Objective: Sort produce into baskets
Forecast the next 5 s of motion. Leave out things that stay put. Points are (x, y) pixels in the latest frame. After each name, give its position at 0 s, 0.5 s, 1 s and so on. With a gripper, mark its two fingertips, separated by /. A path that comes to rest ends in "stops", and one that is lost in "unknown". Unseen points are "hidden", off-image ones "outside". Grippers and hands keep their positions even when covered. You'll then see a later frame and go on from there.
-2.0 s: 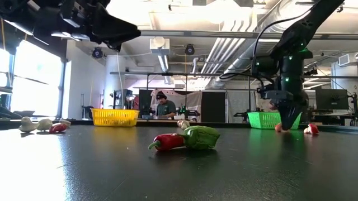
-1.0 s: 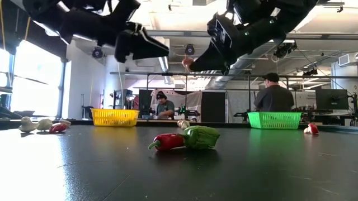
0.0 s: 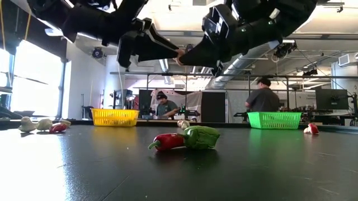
small reddish-brown onion: (181, 56) (179, 58) (157, 67) (124, 89) (115, 112) (115, 120) stops
left gripper: (178, 56)/(180, 49) (178, 57)/(180, 53) (158, 66)/(160, 63) (125, 89)/(128, 87) (113, 107)/(122, 106) (127, 93)/(133, 93) (121, 78)/(124, 76) (79, 93)/(86, 94) (51, 100)/(63, 105) (49, 118)/(60, 119) (44, 128)/(54, 128)
right gripper: (180, 61)/(179, 58) (179, 63)/(178, 59) (185, 79)/(182, 73) (188, 83)/(184, 76) (188, 83)/(183, 75) (187, 81)/(182, 73) (187, 80)/(182, 73) (186, 79)/(181, 71) stops

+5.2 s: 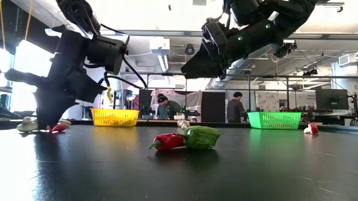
pale garlic bulb: (43, 125) (73, 111) (120, 103) (120, 115) (120, 120) stops
white garlic bulb: (185, 125) (185, 125) (185, 125) (185, 125) (185, 125) (185, 125) (185, 125) (146, 101) (127, 102) (126, 114) (127, 120)
left gripper: (41, 131)/(51, 131) (70, 115)/(78, 114) (121, 103)/(125, 102) (125, 106)/(130, 106) (131, 94)/(136, 93) (128, 78)/(130, 74) (119, 63)/(118, 56) (116, 56)/(115, 50) (116, 53)/(114, 46) (115, 51)/(114, 45) (115, 49)/(113, 45)
right gripper: (185, 78)/(181, 69) (185, 78)/(181, 69) (185, 78)/(181, 69) (192, 84)/(185, 78) (195, 104)/(185, 101) (192, 118)/(182, 116) (187, 124)/(180, 124) (148, 100)/(142, 98) (129, 101)/(123, 100) (130, 108)/(123, 107) (133, 107)/(123, 106)

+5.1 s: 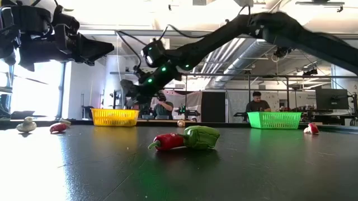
green bell pepper: (200, 137) (200, 137) (200, 137) (200, 137) (210, 133) (257, 114) hidden hidden hidden hidden hidden
left gripper: (115, 49)/(113, 45) (114, 47)/(113, 44) (114, 46)/(112, 44) (114, 46)/(112, 44) (114, 46)/(112, 44) (114, 46)/(112, 44) (114, 46)/(112, 44) (114, 46)/(112, 44) (114, 48)/(113, 45) (117, 51)/(116, 48) (124, 51)/(123, 49)
right gripper: (133, 107)/(124, 106) (162, 92)/(157, 90) (192, 99)/(188, 95) (216, 114)/(210, 108) (220, 127)/(210, 120) (264, 114)/(252, 106) outside outside outside outside outside

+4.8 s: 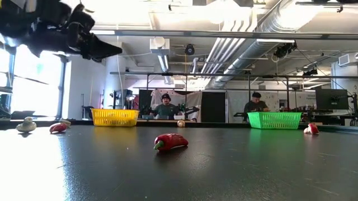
red and white produce piece: (312, 130) (312, 130) (312, 130) (296, 126) (239, 107) (174, 89) (133, 88) (124, 103) hidden hidden hidden
left gripper: (123, 52)/(121, 49) (124, 51)/(123, 48) (124, 52)/(123, 49) (122, 56)/(121, 53) (118, 54)/(117, 51) (115, 43)/(114, 41) (113, 39)/(112, 36) (112, 38)/(111, 35) (112, 32)/(110, 29) (111, 25)/(109, 21) (111, 20)/(110, 16)
right gripper: outside (328, 116)/(322, 114) (322, 121)/(314, 120) (300, 123)/(291, 122) (242, 107)/(237, 105) (176, 89)/(172, 87) (135, 88)/(131, 86) (131, 104)/(121, 101) (131, 100)/(121, 96) (131, 91)/(121, 86) (148, 82)/(139, 77)

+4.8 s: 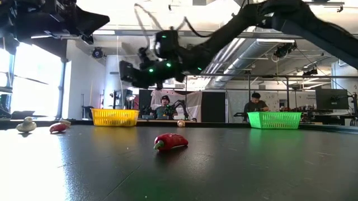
red chili pepper: (170, 142) (170, 142) (170, 142) (170, 142) (170, 142) (170, 142) (170, 142) (170, 142) (173, 142) (181, 142) (192, 142)
left gripper: (110, 21)/(109, 17) (113, 18)/(112, 14) (111, 21)/(113, 15) (87, 44)/(93, 47) (66, 80)/(80, 84) (57, 111)/(78, 113) (83, 123)/(108, 119) (121, 134)/(149, 124) (151, 144)/(178, 132) (168, 146)/(191, 134) (180, 149)/(203, 137)
right gripper: (131, 85)/(121, 79) (173, 77)/(167, 73) (205, 73)/(201, 70) (210, 74)/(206, 70) (210, 74)/(206, 70) (210, 74)/(206, 70) (210, 74)/(206, 71) (211, 80)/(207, 76) (211, 87)/(208, 84) (213, 87)/(211, 84) (221, 88)/(219, 85)

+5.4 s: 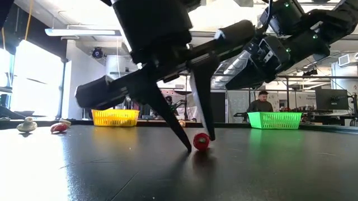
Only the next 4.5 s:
red chili pepper: (201, 142) (206, 121) (222, 88) (238, 57) (245, 49) (259, 63) (264, 82) (263, 91) (262, 93) (261, 95)
left gripper: (190, 151)/(213, 140) (195, 129)/(209, 118) (216, 93)/(223, 85) (238, 59)/(240, 53) (246, 49)/(246, 45) (260, 63)/(259, 59) (266, 82)/(263, 79) (265, 90)/(261, 88) (264, 92)/(259, 90) (263, 93)/(259, 92)
right gripper: (227, 89)/(225, 85) (228, 91)/(226, 87) (235, 88)/(232, 85) (248, 84)/(246, 81) (263, 83)/(262, 80) (272, 70)/(270, 66) (276, 59)/(273, 54) (277, 58)/(273, 52) stops

